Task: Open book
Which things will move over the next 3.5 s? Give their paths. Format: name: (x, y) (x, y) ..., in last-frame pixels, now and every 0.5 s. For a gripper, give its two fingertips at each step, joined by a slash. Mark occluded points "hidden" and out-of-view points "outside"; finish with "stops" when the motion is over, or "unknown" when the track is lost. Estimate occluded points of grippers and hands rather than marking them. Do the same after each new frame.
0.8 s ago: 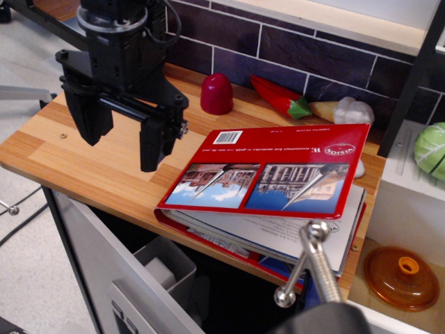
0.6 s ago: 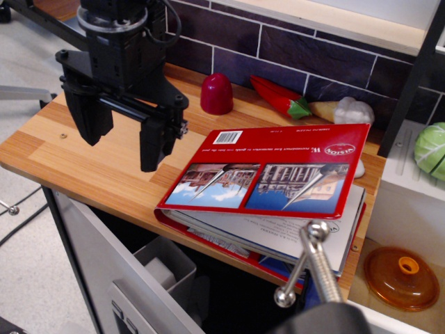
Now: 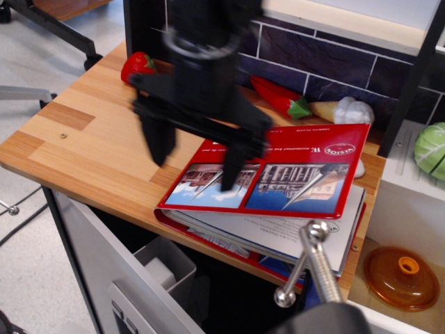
red spiral-bound book: (268, 200) (268, 200) (268, 200) (261, 196) (249, 197) (208, 174) (197, 177) (196, 183)
black robot gripper: (159, 166)/(226, 191) (275, 192)/(351, 213) (314, 187)/(379, 209) (261, 129)/(329, 156) (171, 56)/(232, 79) (44, 41)/(94, 72) (6, 53)/(46, 85) (29, 83)/(72, 112)

